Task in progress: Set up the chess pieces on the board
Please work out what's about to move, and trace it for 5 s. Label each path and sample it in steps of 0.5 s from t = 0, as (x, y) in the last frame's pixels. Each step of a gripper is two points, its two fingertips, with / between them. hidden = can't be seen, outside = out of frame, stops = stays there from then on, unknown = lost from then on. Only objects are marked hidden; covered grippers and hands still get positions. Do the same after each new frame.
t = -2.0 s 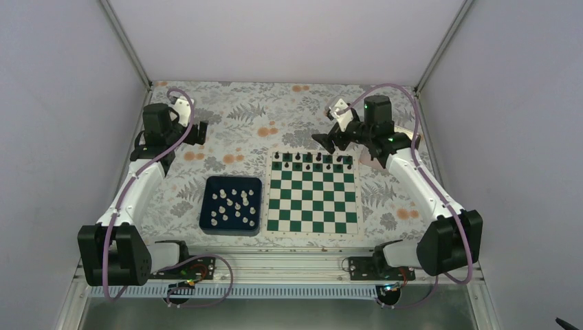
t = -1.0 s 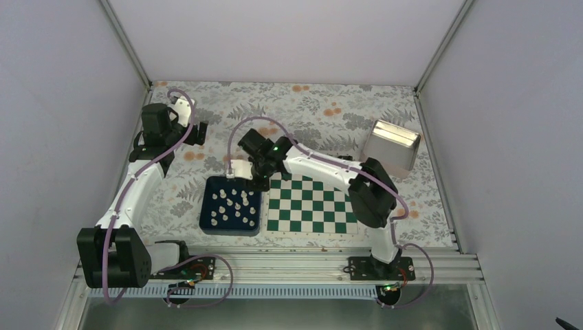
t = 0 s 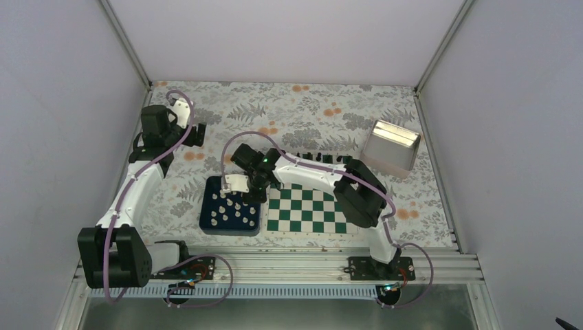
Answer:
robot's right gripper: (246, 203)/(245, 194) (244, 203)/(244, 195) (242, 204)/(242, 199) (244, 201)/(244, 200) (265, 166)/(266, 164) (302, 198)/(302, 196) (306, 211)/(306, 209) (305, 222)/(305, 220) (303, 226)/(303, 224) (303, 227)/(304, 221) (274, 192)/(275, 181)

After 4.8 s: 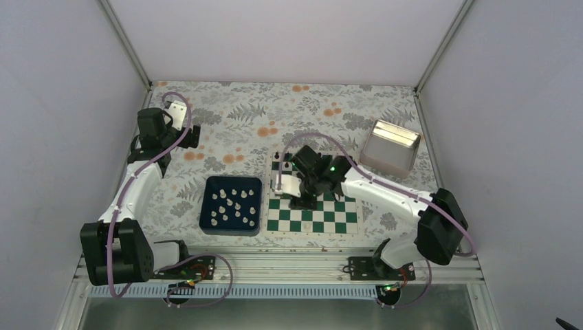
robot's right gripper: (290, 207)/(290, 196) (246, 187)/(246, 176) (231, 195)/(230, 185) (221, 196)/(221, 186) (221, 197)/(220, 188) (221, 193)/(221, 191) (249, 180)/(249, 178) (307, 206)/(307, 205) (321, 221)/(321, 220) (319, 227)/(319, 225) (317, 226)/(317, 224)

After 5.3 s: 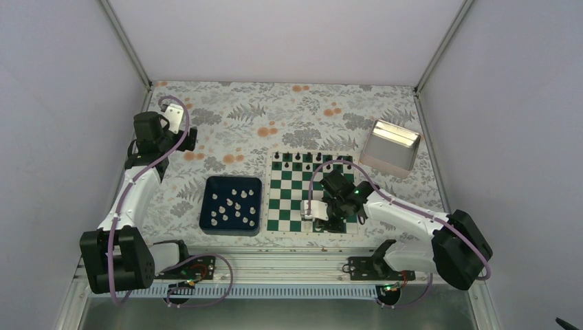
robot's right gripper: (317, 225)/(317, 224) (316, 226)/(316, 224) (318, 226)/(318, 218) (284, 186)/(285, 169) (234, 192)/(232, 178) (219, 196)/(217, 186) (226, 203)/(224, 193) (229, 204)/(228, 196) (229, 204)/(228, 197) (229, 201)/(228, 200) (252, 188)/(252, 187)

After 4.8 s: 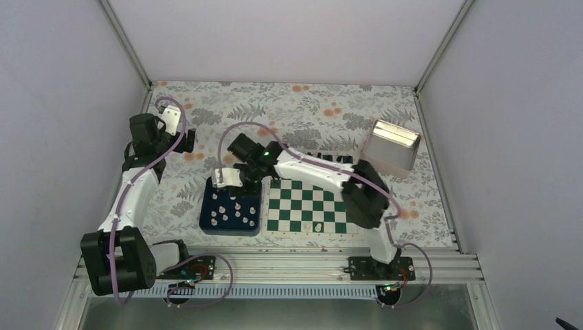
robot's left gripper: (165, 121)/(194, 130) (166, 122)/(194, 130) (166, 122)/(195, 131) (167, 124)/(196, 132) (168, 124)/(196, 133) (168, 125)/(196, 133) (169, 125)/(197, 134) (170, 125)/(197, 134) (170, 125)/(197, 134) (171, 125)/(198, 134) (209, 124)/(228, 145)
robot's right gripper: (232, 194)/(232, 193) (290, 189)/(290, 188) (323, 211)/(323, 210) (327, 216)/(327, 215) (302, 206)/(302, 205) (286, 221)/(286, 220) (280, 222)/(280, 221) (280, 224)/(280, 223) (283, 227)/(283, 225) (283, 225)/(281, 214) (325, 171)/(341, 145)

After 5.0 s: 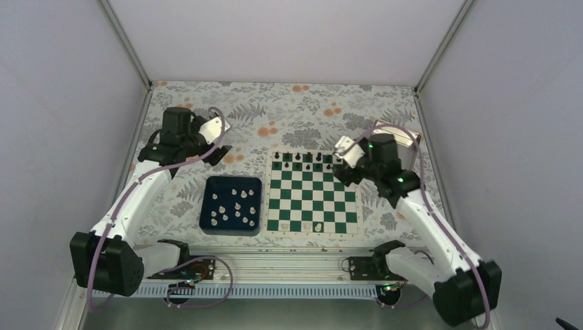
robot's left gripper: (213, 126)/(230, 147) (244, 170)/(245, 182) (247, 183)/(247, 195) (254, 185)/(254, 197) (254, 186)/(254, 196) (253, 187)/(253, 194) (253, 191)/(253, 192) (269, 175)/(269, 176) (331, 189)/(331, 190) (352, 210)/(351, 211) (351, 217)/(351, 218)
robot's right gripper: (331, 168)/(349, 144) (351, 165)/(375, 147) (354, 165)/(378, 148) (355, 166)/(379, 149) (354, 166)/(379, 149) (354, 166)/(378, 149) (354, 167)/(378, 149) (355, 166)/(380, 149) (378, 157)/(408, 148) (388, 156)/(419, 150) (388, 156)/(419, 149)

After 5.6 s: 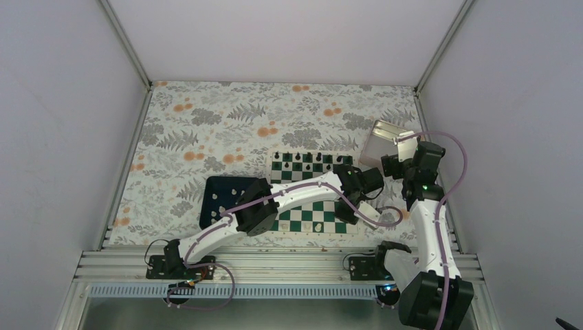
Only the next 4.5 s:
robot's left gripper: (354, 222)/(354, 222) (354, 220)/(353, 221) (354, 217)/(352, 221) (347, 207)/(341, 218) (275, 175)/(274, 189) (250, 180)/(250, 191) (245, 185)/(245, 196) (244, 190)/(244, 193) (259, 178)/(258, 180) (322, 195)/(322, 197)

